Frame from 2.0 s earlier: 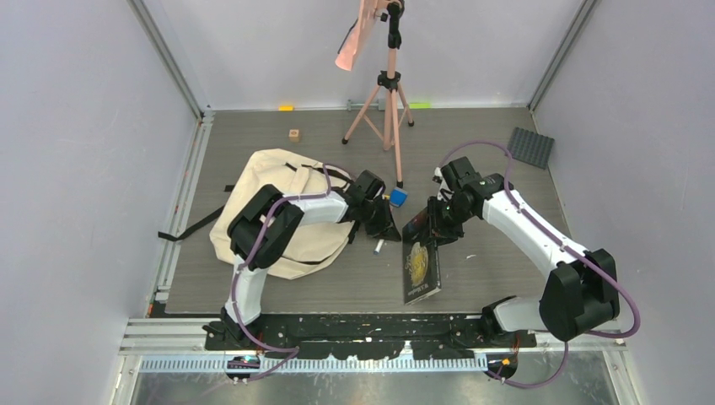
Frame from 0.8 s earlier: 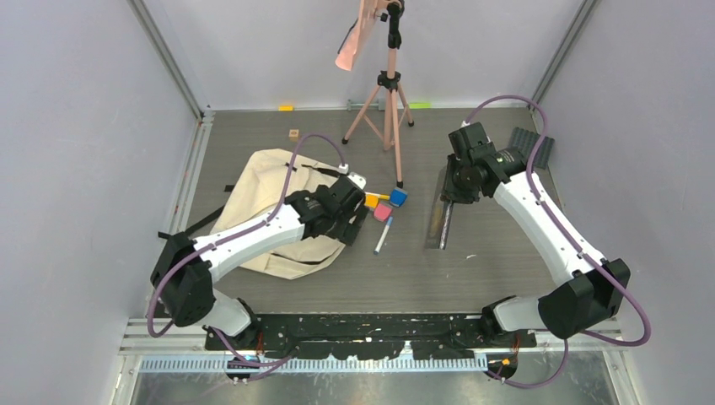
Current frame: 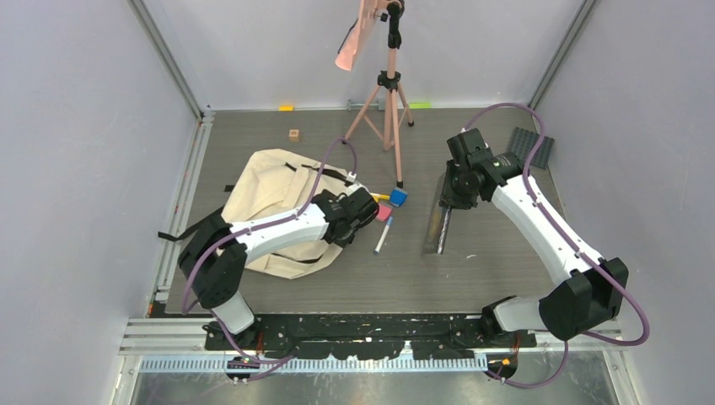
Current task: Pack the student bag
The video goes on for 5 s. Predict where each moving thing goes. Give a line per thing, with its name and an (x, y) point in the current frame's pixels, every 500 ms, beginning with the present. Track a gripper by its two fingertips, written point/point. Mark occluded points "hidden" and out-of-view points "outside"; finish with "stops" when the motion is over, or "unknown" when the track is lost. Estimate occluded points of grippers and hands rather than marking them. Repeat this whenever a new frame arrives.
black book with gold emblem: (438, 215) (435, 213) (380, 204) (323, 206) (304, 205) (296, 205) (292, 208) (295, 212) hidden hidden hidden
robot's left gripper: (311, 221)/(333, 234) (313, 219)/(315, 220) (287, 192)/(289, 192) (283, 192)/(284, 192) (281, 194)/(282, 194) (286, 194)/(287, 194) (284, 195)/(285, 195) (279, 206)/(280, 205) (295, 236)/(296, 236) (295, 246)/(319, 248) (278, 198)/(310, 195)
robot's right gripper: (442, 204)/(449, 206) (438, 203)/(445, 204) (385, 187)/(390, 190) (332, 198)/(337, 201) (312, 190)/(317, 194) (303, 190)/(308, 193) (295, 198)/(314, 204) (312, 207)/(333, 210) (351, 193)/(376, 195) (344, 183)/(368, 185) (328, 170)/(347, 168)

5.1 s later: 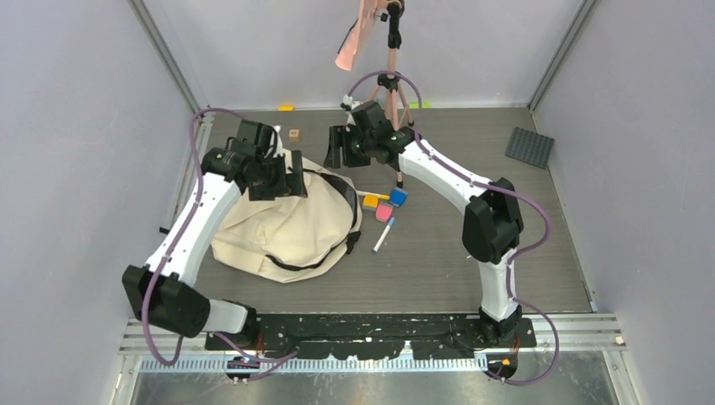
cream backpack: (287, 217) (287, 216) (287, 216) (287, 216) (287, 216) (286, 216) (283, 217) (275, 222) stops
robot's left gripper: (275, 197)/(306, 193) (269, 178)/(292, 167) (249, 184)/(269, 172) (260, 182)/(269, 176) (265, 180)/(265, 179) (260, 181)/(260, 181) (253, 183)/(253, 183) (229, 191)/(229, 190) (213, 182)/(230, 171) (288, 159)/(304, 163) (302, 168)/(317, 174)
robot's right gripper: (325, 166)/(343, 165) (311, 171)/(324, 168) (311, 176)/(323, 172) (310, 174)/(319, 171) (311, 173)/(312, 172) (322, 164)/(322, 164) (329, 163)/(329, 163) (342, 171)/(342, 171) stops

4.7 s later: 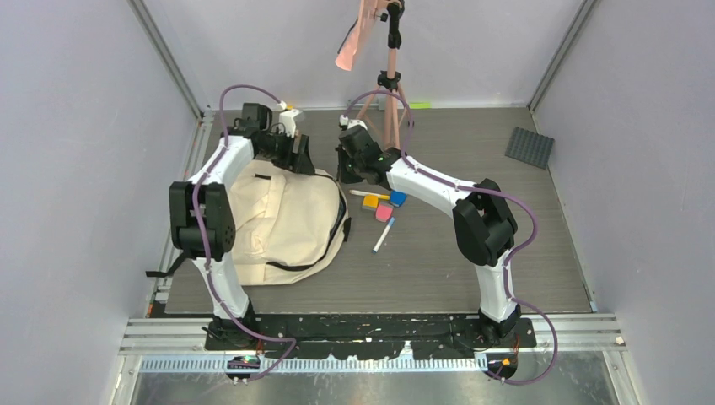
robot's left gripper: (300, 165)/(315, 171) (305, 168)/(320, 176) (317, 174)/(317, 174) (310, 167)/(310, 167) (294, 156)/(295, 156) (270, 153)/(271, 153) (254, 153)/(263, 151) (279, 158)/(296, 149) (307, 182)/(323, 169) (319, 182)/(321, 180) (321, 167)/(321, 167)
robot's right gripper: (341, 176)/(341, 176) (340, 174)/(340, 174) (340, 174)/(340, 174) (342, 178)/(342, 178) (344, 182)/(344, 182) (340, 190)/(340, 190) stops

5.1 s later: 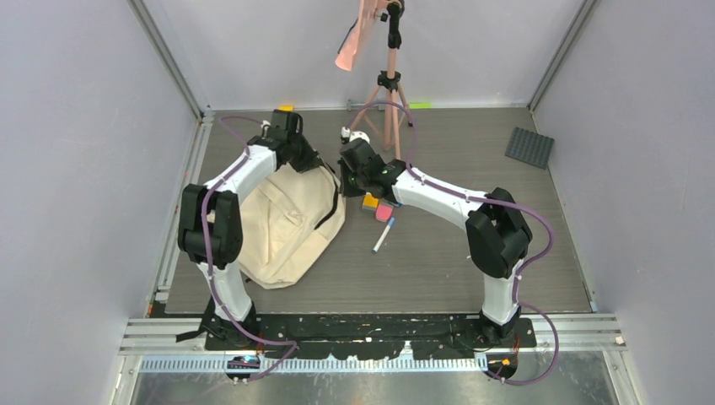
cream backpack: (279, 217) (281, 214) (282, 215) (282, 215) (283, 216) (283, 212) (283, 207) (284, 204) stops
robot's left gripper: (320, 163)/(320, 162) (306, 152)/(309, 148) (311, 170)/(324, 158) (325, 181)/(340, 171) (335, 175)/(337, 174) (338, 172)/(338, 172) (315, 143)/(315, 142) (306, 146)/(319, 136) (316, 165)/(332, 162) (325, 175)/(337, 174) (332, 170)/(335, 170)
robot's right gripper: (342, 190)/(342, 190) (337, 183)/(337, 183) (341, 188)/(341, 188) (348, 178)/(348, 178) (351, 183)/(351, 183) (344, 194)/(344, 194) (345, 218)/(345, 218) (350, 207)/(359, 204) (355, 190)/(375, 187) (348, 190)/(365, 189) (343, 187)/(357, 187)

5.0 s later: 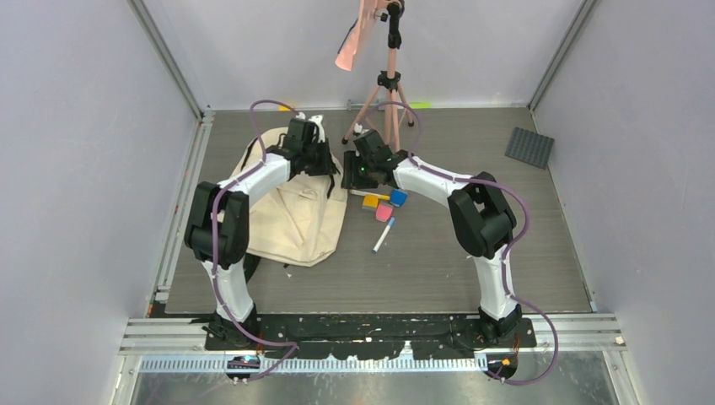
cream backpack: (287, 201) (287, 200) (294, 200) (295, 201) (295, 201) (295, 201) (296, 201) (297, 202) (299, 198) (306, 183) (307, 166)
robot's left gripper: (332, 170)/(334, 170) (327, 169)/(330, 170) (325, 169)/(329, 170) (314, 160)/(332, 160) (322, 149)/(340, 141) (325, 152)/(340, 145) (327, 155)/(338, 150) (332, 156)/(334, 155) (329, 143)/(330, 142) (325, 132)/(327, 130) (319, 97)/(320, 95)
robot's right gripper: (343, 187)/(356, 186) (344, 181)/(344, 181) (356, 178)/(357, 178) (359, 162)/(373, 164) (347, 164)/(358, 164) (347, 165)/(348, 165) (346, 175)/(346, 175) (348, 185)/(348, 185) (349, 177)/(349, 177) (347, 172)/(347, 172) (348, 153)/(348, 153)

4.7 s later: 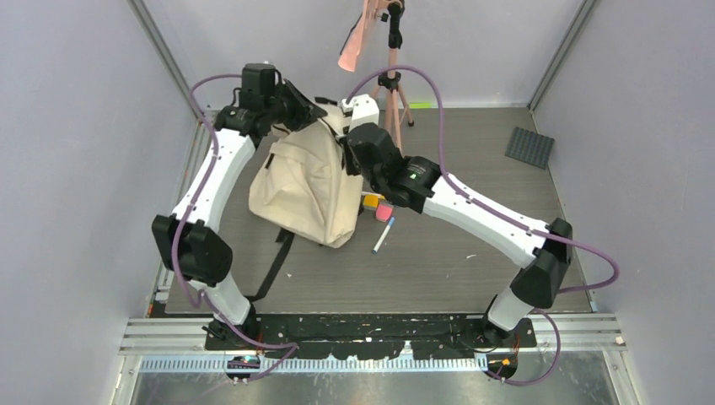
cream backpack: (308, 177) (307, 160) (306, 148) (310, 154) (314, 159) (316, 163) (316, 164) (320, 169) (330, 178) stops
robot's left gripper: (322, 112)/(324, 111) (310, 90)/(311, 89) (309, 92)/(310, 91) (317, 114)/(318, 113) (316, 116)/(317, 115) (316, 116)/(317, 116) (315, 118)/(316, 117) (323, 120)/(324, 119) (325, 143)/(335, 148) (326, 165)/(334, 167) (335, 164)/(341, 164)
robot's right gripper: (348, 151)/(348, 151) (365, 179)/(365, 179) (341, 162)/(359, 154) (326, 143)/(348, 135) (319, 154)/(339, 146) (313, 142)/(329, 135) (321, 147)/(322, 146) (332, 144)/(332, 144) (343, 144)/(343, 144) stops

